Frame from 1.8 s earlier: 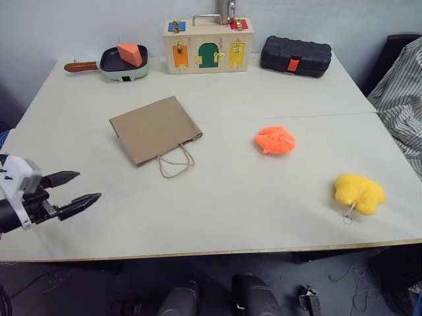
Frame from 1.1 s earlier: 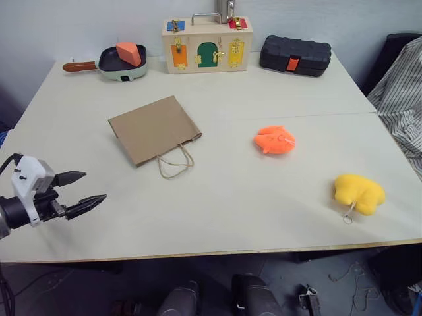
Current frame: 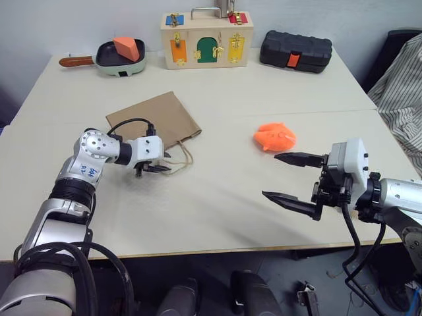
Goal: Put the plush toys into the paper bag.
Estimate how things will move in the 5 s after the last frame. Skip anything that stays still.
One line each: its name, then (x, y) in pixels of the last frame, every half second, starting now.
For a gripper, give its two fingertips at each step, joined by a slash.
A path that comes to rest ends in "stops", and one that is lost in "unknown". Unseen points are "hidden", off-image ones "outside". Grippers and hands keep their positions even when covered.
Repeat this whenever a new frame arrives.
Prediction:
brown paper bag: (154, 126) (176, 139) (198, 151) (211, 159) (209, 162) (205, 166) (202, 168) (201, 166) (202, 161) (203, 158) (207, 160)
orange plush toy: (275, 137) (275, 137) (275, 137) (272, 136) (268, 135) (266, 134) (264, 134) (263, 134) (263, 134) (266, 136) (268, 136)
yellow plush toy: hidden hidden (359, 189) (356, 188) (351, 185) (349, 184) (348, 184) (347, 184) (347, 184) (349, 185) (351, 186)
left gripper: (171, 157)/(171, 169) (197, 152)/(198, 161) (224, 148)/(224, 153) (241, 144)/(241, 147) (245, 129)/(245, 132) (254, 136)/(254, 139) (259, 145)/(259, 149) (247, 128)/(247, 130) (241, 106)/(241, 109) (239, 99)/(239, 101) (238, 121)/(238, 124)
right gripper: (274, 157)/(262, 192) (258, 160)/(251, 182) (243, 163)/(240, 171) (222, 164)/(221, 167) (207, 167)/(206, 169) (204, 166)/(203, 171) (197, 165)/(195, 174) (189, 164)/(186, 174) (189, 159)/(185, 170) (200, 152)/(195, 164) (261, 143)/(252, 154)

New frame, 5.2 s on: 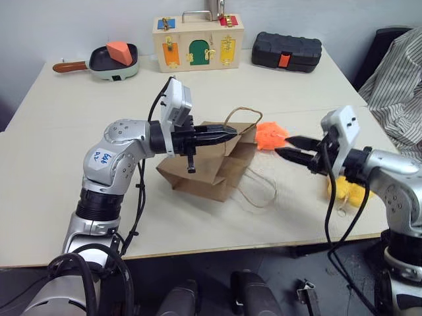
brown paper bag: (208, 161) (208, 160) (206, 157) (200, 157) (196, 158) (196, 157) (198, 158) (200, 158) (202, 158) (185, 165) (186, 166)
orange plush toy: (269, 136) (268, 136) (285, 128) hidden hidden (205, 158) (205, 159) (206, 161) (208, 161) hidden hidden
yellow plush toy: (351, 187) (351, 187) (349, 185) (347, 183) (347, 183) (346, 182) (337, 172) (328, 162) (263, 146) (208, 149) (200, 137)
left gripper: (237, 130)/(237, 134) (235, 128)/(235, 130) (228, 120)/(228, 124) (229, 118)/(229, 121) (232, 116)/(232, 118) (233, 114)/(233, 117) (232, 115)/(232, 118) (231, 115)/(231, 119) (231, 116)/(231, 119) (234, 115)/(234, 118) (224, 113)/(224, 115)
right gripper: (285, 139)/(274, 150) (269, 130)/(260, 132) (291, 124)/(288, 127) (265, 124)/(262, 131) (224, 137)/(221, 149) (214, 143)/(207, 158) (257, 145)/(251, 155) (300, 147)/(295, 153) (264, 138)/(260, 140) (201, 138)/(198, 142) (198, 130)/(195, 134)

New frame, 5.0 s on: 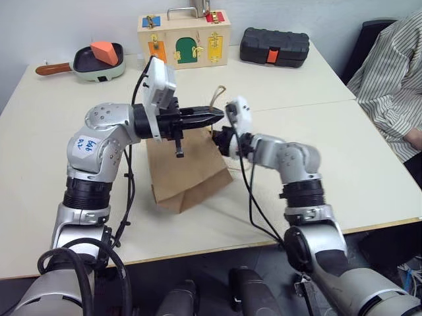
brown paper bag: (186, 166) (184, 170) (178, 167) (179, 166) (179, 167) (208, 167) (208, 166) (204, 165) (200, 163) (198, 149) (205, 161)
yellow plush toy: (200, 137) (189, 136) hidden hidden hidden (228, 151) (229, 149) (223, 150) (218, 149) hidden (224, 144)
left gripper: (224, 113)/(224, 115) (224, 104)/(224, 107) (219, 109)/(219, 112) (225, 112)/(225, 115) (226, 113)/(226, 115) (218, 107)/(218, 111) (218, 107)/(218, 110) (218, 106)/(218, 109) (216, 101)/(216, 105) (214, 89)/(214, 92) (221, 105)/(221, 107)
right gripper: (198, 130)/(195, 134) (192, 130)/(189, 133) (190, 139)/(188, 144) (193, 141)/(191, 146) (196, 140)/(191, 147) (258, 151)/(243, 157) (300, 140)/(281, 142) (260, 148)/(258, 150) (277, 122)/(275, 124) (264, 149)/(262, 151) (252, 121)/(247, 124)

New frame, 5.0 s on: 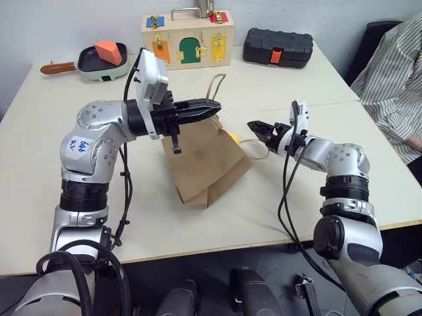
brown paper bag: (205, 161) (206, 161) (208, 161) (224, 151) (226, 134) (223, 134) (229, 134) (232, 134) (236, 134) (239, 135) (255, 160)
yellow plush toy: (224, 144) (226, 144) (228, 145) (238, 133) (239, 123) (237, 120) (243, 120) (244, 119) (246, 118) (248, 118) (267, 150)
left gripper: (221, 105)/(221, 107) (218, 109)/(218, 113) (219, 109)/(219, 113) (212, 104)/(212, 107) (216, 83)/(217, 86) (191, 86)/(200, 101) (190, 114)/(205, 136) (199, 125)/(215, 147) (208, 131)/(217, 143) (217, 137)/(220, 139) (221, 150)/(225, 159)
right gripper: (252, 121)/(247, 124) (269, 138)/(265, 140) (257, 147)/(255, 150) (278, 117)/(276, 119) (249, 115)/(247, 118) (253, 95)/(237, 109) (253, 134)/(242, 149) (244, 155)/(238, 163) (257, 150)/(253, 157) (270, 145)/(267, 151) (331, 158)/(319, 185)

